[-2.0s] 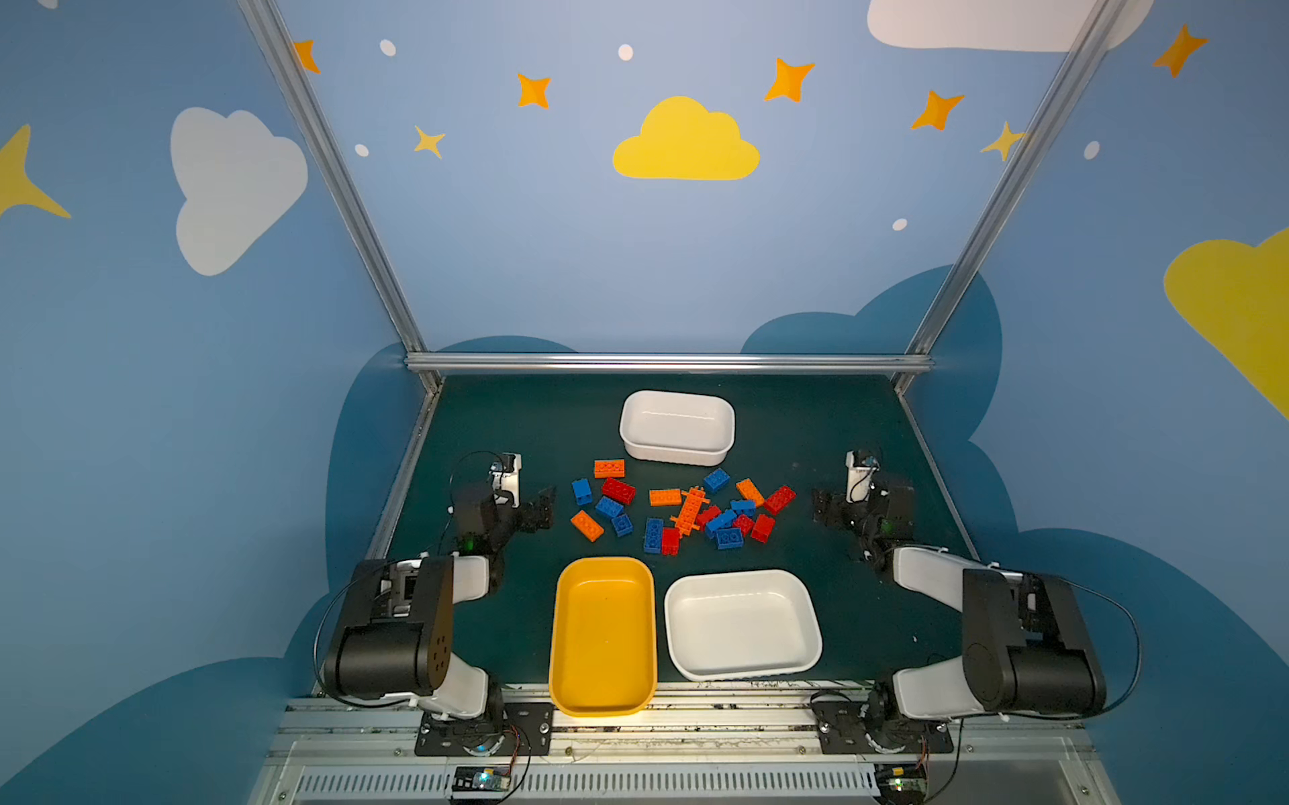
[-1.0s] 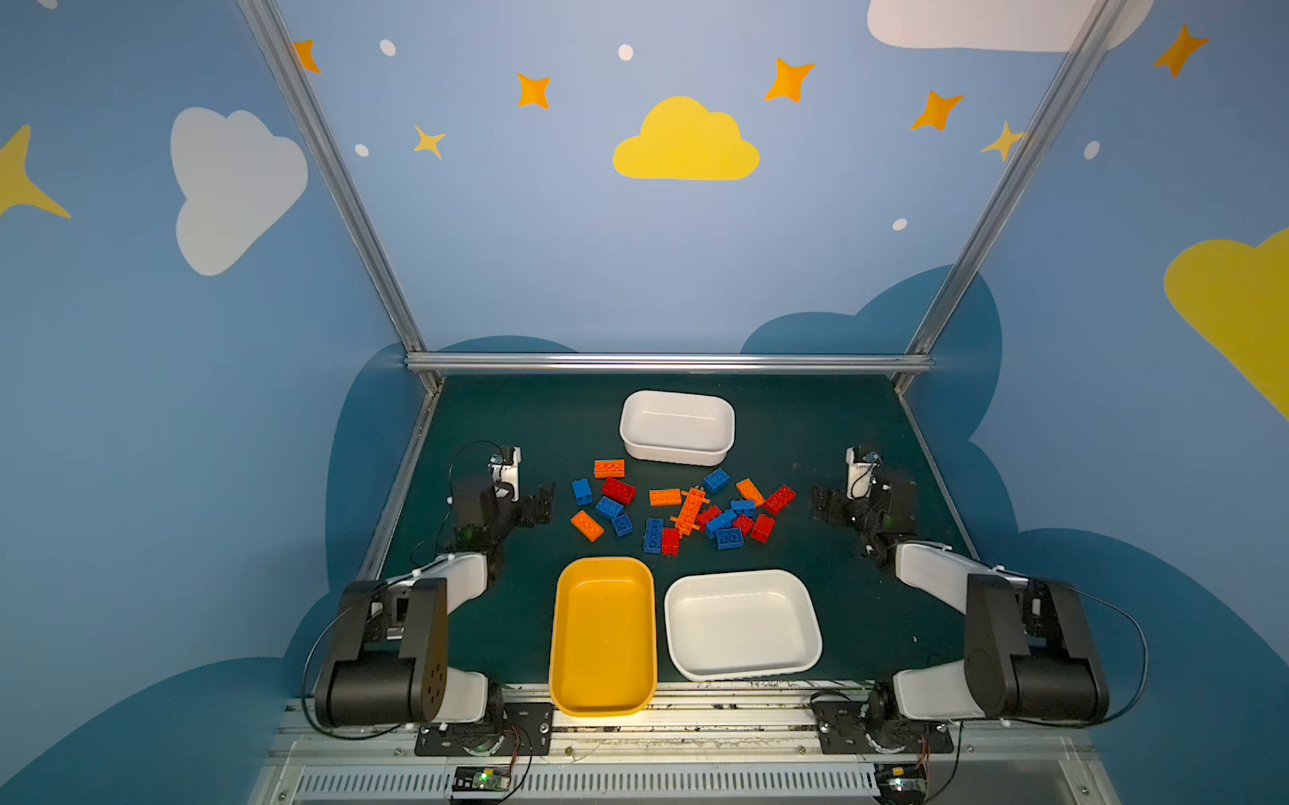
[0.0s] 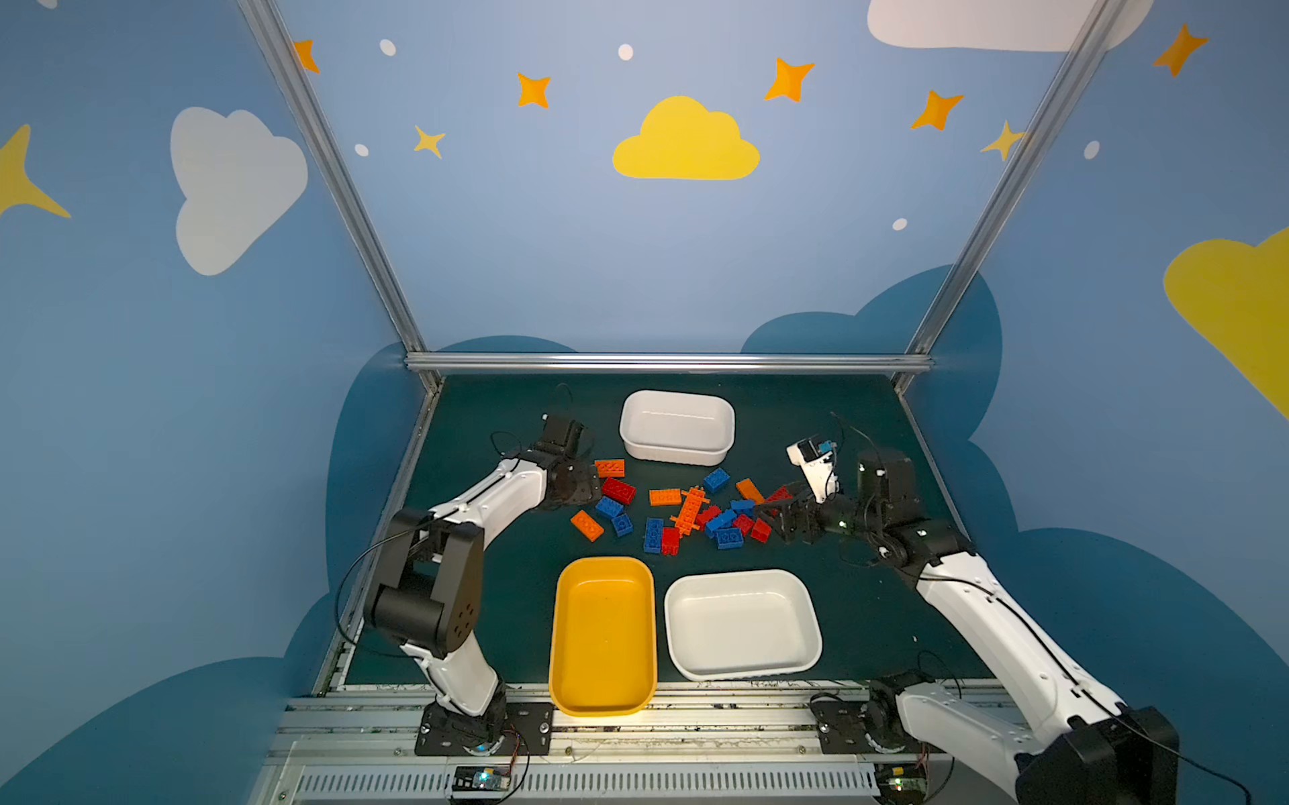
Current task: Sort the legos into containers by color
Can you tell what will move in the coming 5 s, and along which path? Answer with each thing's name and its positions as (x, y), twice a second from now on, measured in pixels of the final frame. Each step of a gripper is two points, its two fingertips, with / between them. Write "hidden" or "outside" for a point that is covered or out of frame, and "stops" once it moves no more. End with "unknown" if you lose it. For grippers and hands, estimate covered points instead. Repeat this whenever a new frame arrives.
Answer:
blue lego brick: (582, 491) (582, 491) (580, 495) (588, 532) (594, 579) (585, 614) stops
robot's left gripper: (549, 497)/(590, 488) (565, 492)/(590, 486) (571, 495)/(584, 492) (579, 487)/(594, 486) (587, 581)/(603, 581) (572, 611)/(592, 611) (564, 568)/(602, 564) (555, 542)/(586, 522) (571, 539)/(599, 520) (578, 535)/(597, 524) (577, 515)/(589, 510)
robot's right gripper: (757, 507)/(786, 488) (744, 523)/(772, 502) (744, 524)/(772, 503) (739, 519)/(765, 498) (736, 530)/(755, 504) (736, 536)/(754, 508) (739, 540)/(757, 512) (738, 537)/(757, 509) (746, 535)/(767, 507) (750, 534)/(772, 506) (757, 528)/(780, 503)

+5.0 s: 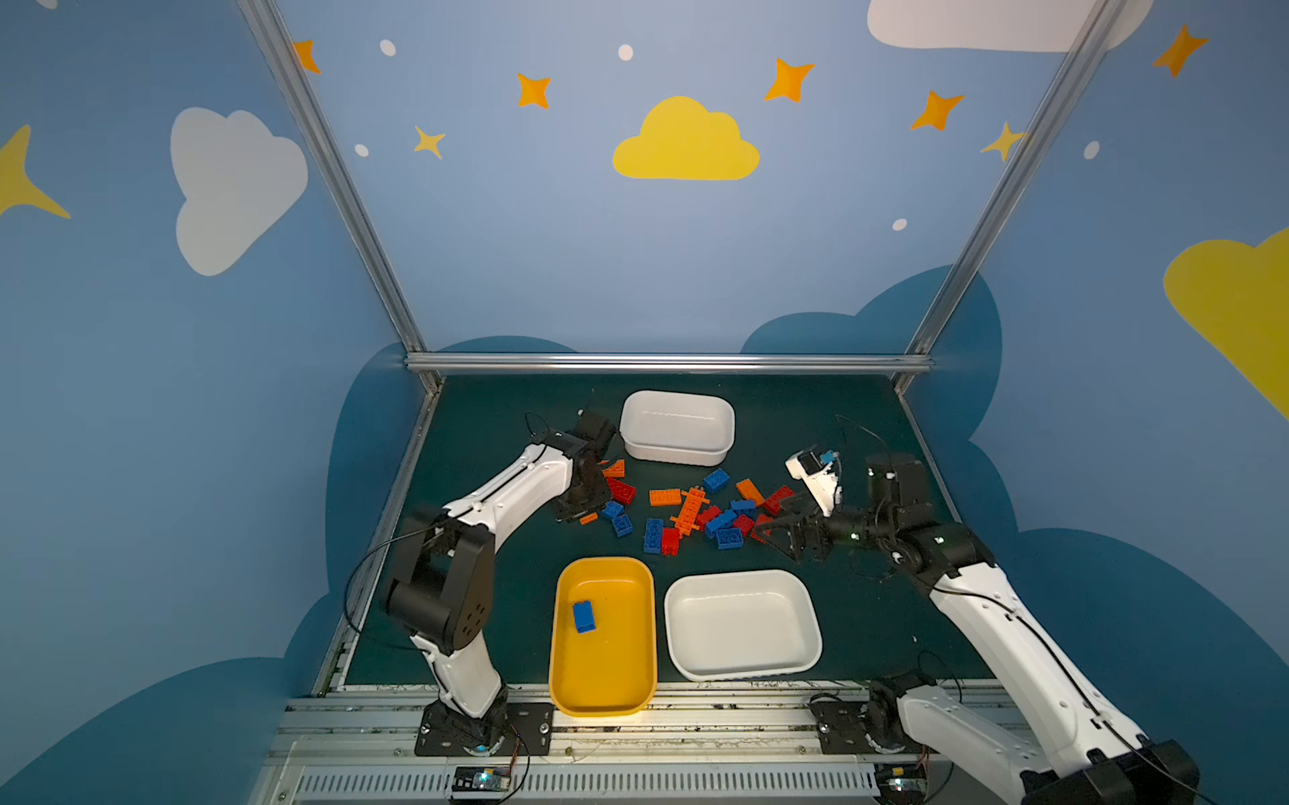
orange lego brick: (584, 511) hidden hidden (638, 431) stops
orange lego brick: (608, 469) (608, 469) (608, 469) (608, 469) (608, 469) (608, 469) (608, 469) (608, 469) (608, 469) (612, 471) (640, 440)
robot's left gripper: (577, 513)/(589, 508) (626, 465)/(638, 466) (638, 416)/(650, 418) (629, 421)/(645, 423) (621, 414)/(659, 423) (598, 431)/(623, 455) (585, 454)/(599, 481) (590, 454)/(600, 480) (605, 456)/(611, 477) (608, 468)/(611, 479) (634, 423)/(642, 432)
robot's right gripper: (757, 528)/(780, 504) (755, 524)/(776, 501) (749, 506)/(770, 486) (760, 468)/(791, 456) (761, 464)/(791, 453) (757, 476)/(784, 463) (761, 485)/(787, 472) (762, 491)/(789, 477) (763, 493)/(790, 480) (763, 492)/(790, 479) (761, 481)/(788, 468)

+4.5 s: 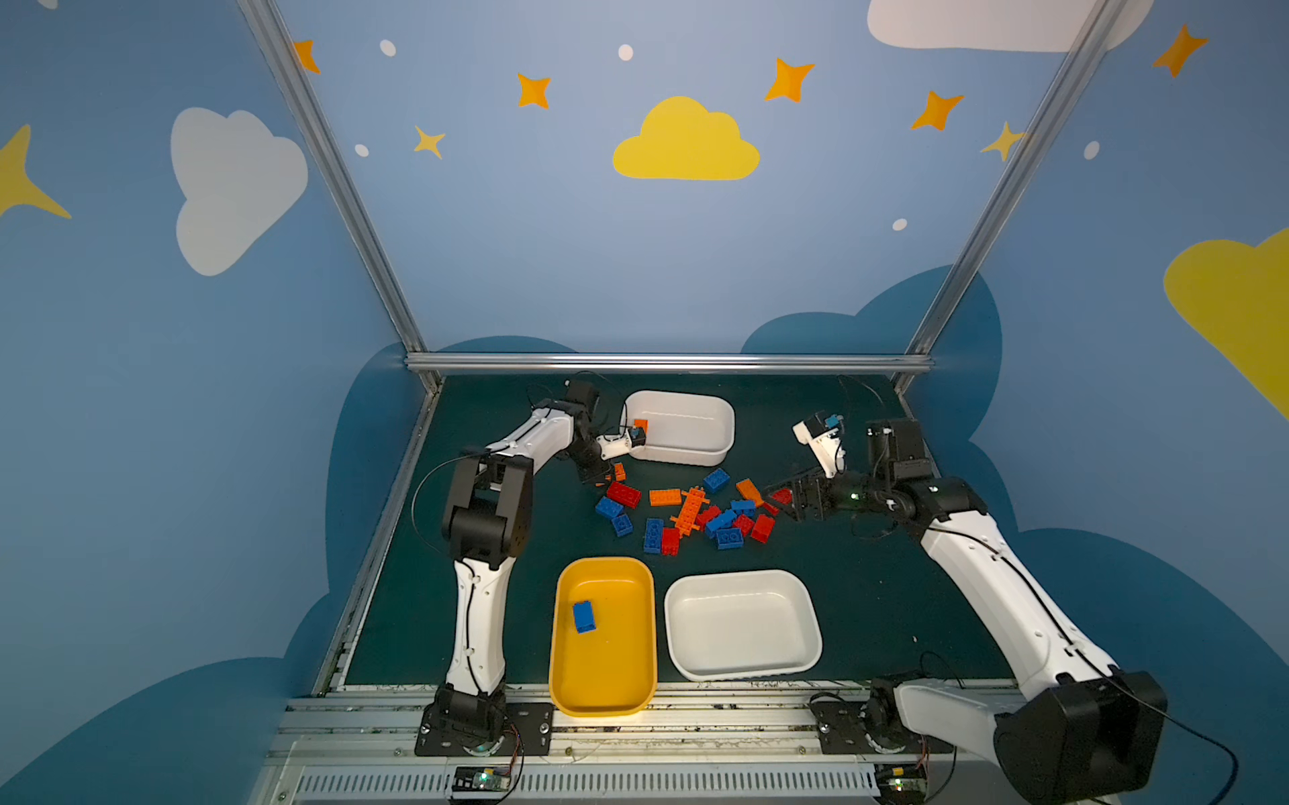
orange lego brick: (610, 473) (638, 442) (658, 421) (657, 428) (657, 429) (657, 429) hidden (657, 429) stops
robot's left gripper: (608, 468)/(611, 479) (630, 426)/(638, 436) (649, 419)/(660, 421) (644, 411)/(663, 413) (632, 423)/(662, 423) (621, 484)/(653, 468) (624, 506)/(648, 485) (624, 507)/(644, 488) (617, 496)/(630, 484) (615, 492)/(627, 484) (617, 481)/(631, 474)

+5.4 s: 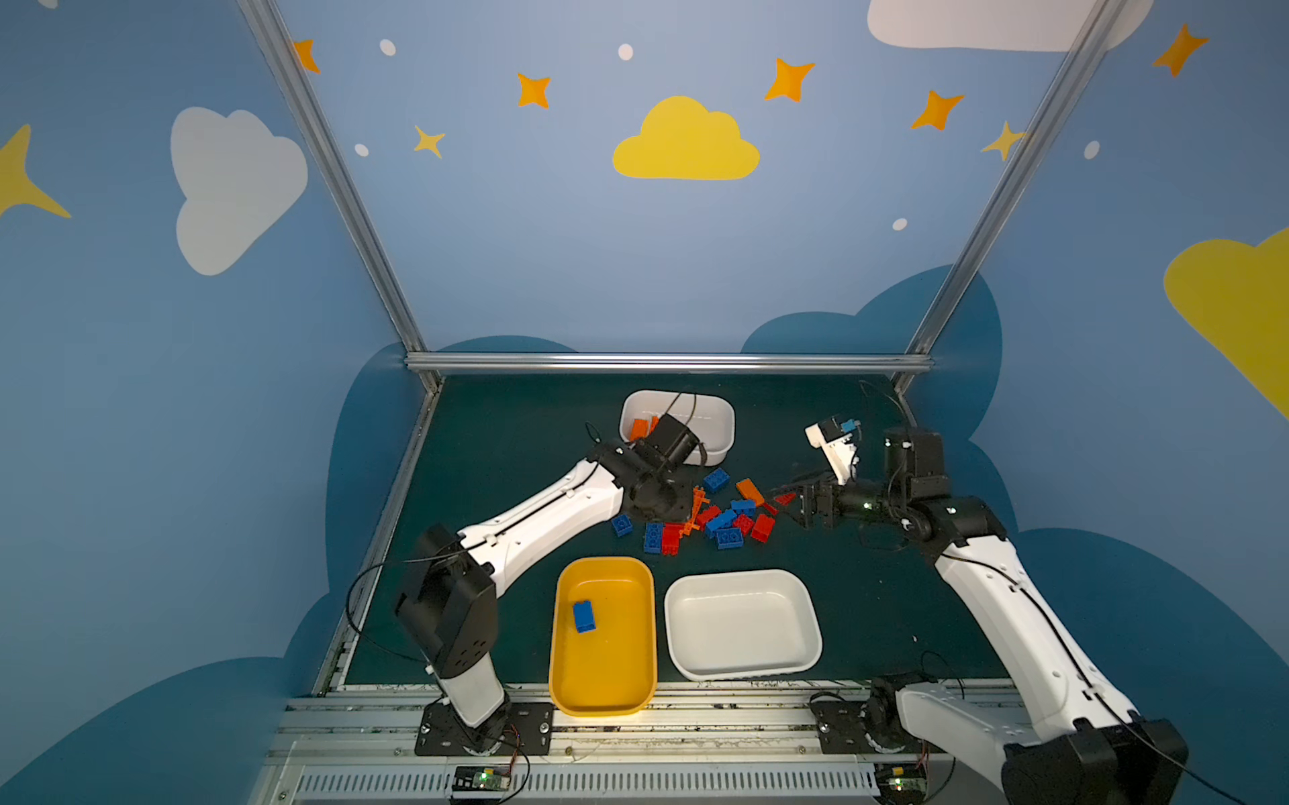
blue lego brick: hidden (600, 505) hidden hidden hidden (600, 505) (600, 505) (600, 505) hidden hidden (600, 598)
robot's left gripper: (667, 508)/(683, 508) (698, 596)/(714, 602) (685, 605)/(716, 617) (630, 535)/(672, 538) (589, 523)/(620, 500) (593, 520)/(614, 494) (598, 512)/(608, 499) (599, 503)/(609, 495) (632, 545)/(647, 543) (600, 611)/(615, 609) (590, 601)/(614, 597)

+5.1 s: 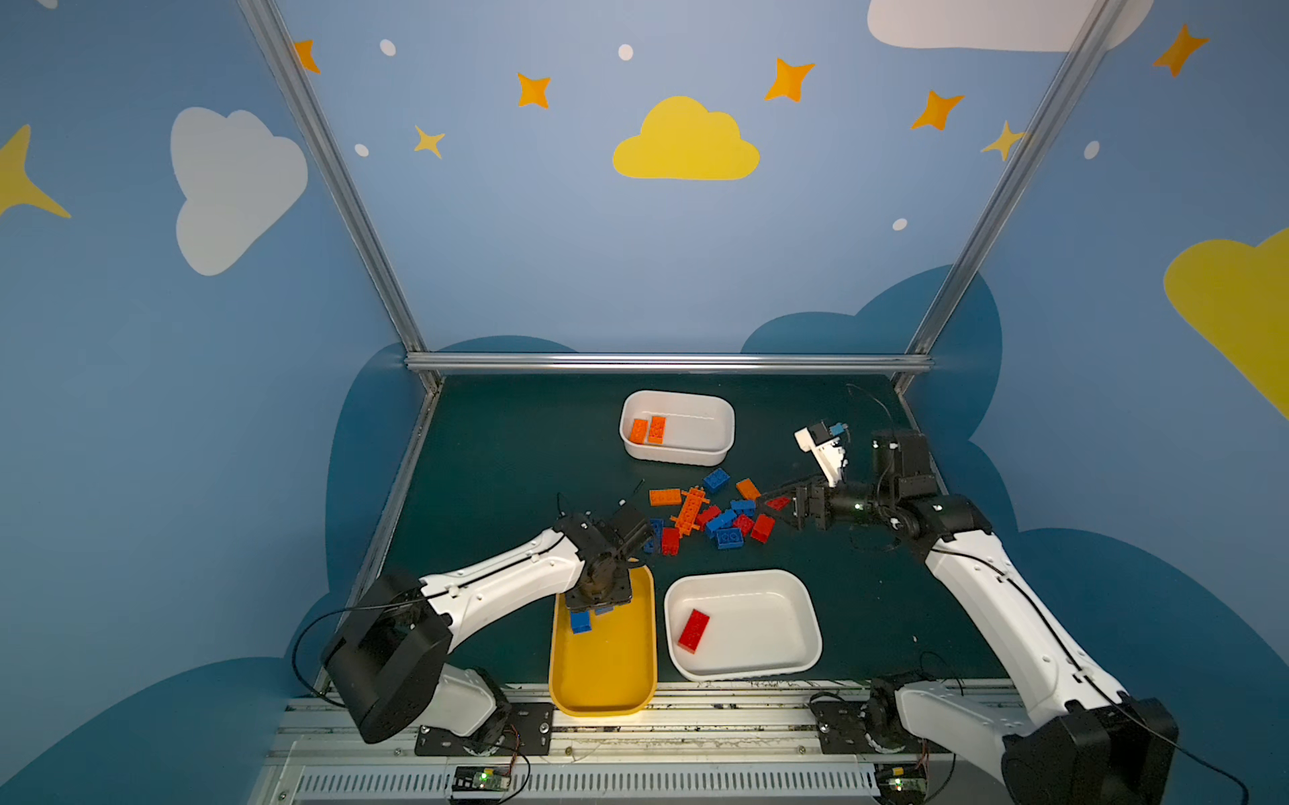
small blue lego brick: hidden hidden (622, 525) (624, 528) (622, 531) (610, 595) (603, 636) stops
robot's left gripper: (589, 599)/(616, 594) (592, 528)/(632, 523) (604, 526)/(638, 519) (614, 525)/(628, 521) (618, 527)/(631, 525) (609, 600)/(625, 599) (598, 628)/(614, 628) (593, 608)/(629, 610) (613, 539)/(652, 545) (622, 543)/(655, 551) (630, 536)/(664, 542)
robot's right gripper: (758, 501)/(778, 489) (757, 500)/(776, 488) (754, 495)/(773, 483) (753, 495)/(772, 484) (756, 522)/(770, 509) (736, 563)/(744, 542) (729, 565)/(739, 542) (730, 564)/(742, 540) (735, 554)/(750, 533) (743, 546)/(759, 526) (747, 543)/(763, 526)

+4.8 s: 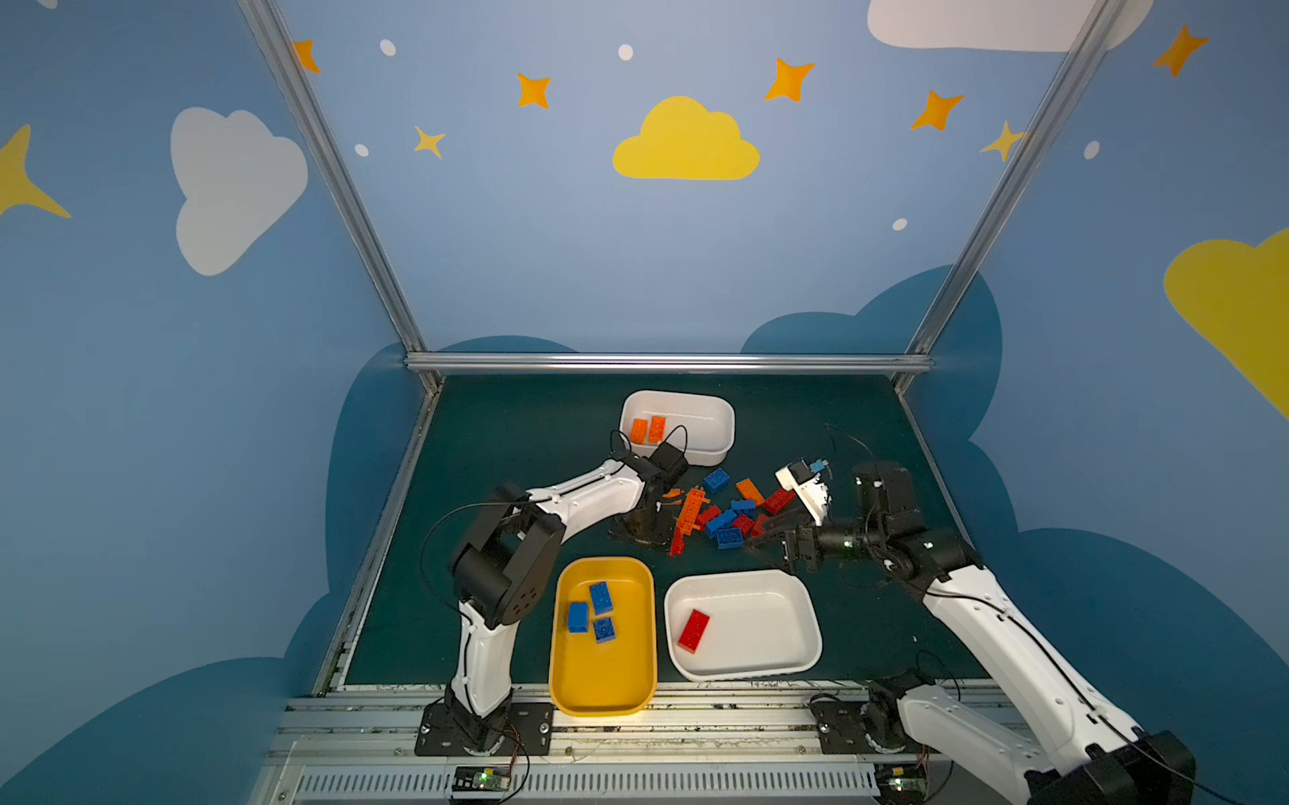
long blue lego brick: (652, 535) (651, 534) (644, 530) (641, 522) (632, 582) (624, 606) stops
robot's left gripper: (627, 539)/(660, 546) (630, 536)/(662, 539) (633, 534)/(652, 536) (633, 524)/(646, 526) (630, 579)/(645, 581) (613, 619)/(629, 620) (605, 601)/(639, 600) (612, 519)/(658, 530) (646, 485)/(672, 515) (649, 479)/(665, 506) (661, 485)/(667, 497)
robot's right gripper: (746, 544)/(762, 526) (747, 544)/(763, 526) (749, 544)/(765, 526) (750, 544)/(765, 525) (736, 567)/(742, 540) (727, 588)/(733, 555) (727, 586)/(736, 554) (737, 568)/(752, 539) (747, 549)/(765, 522) stops

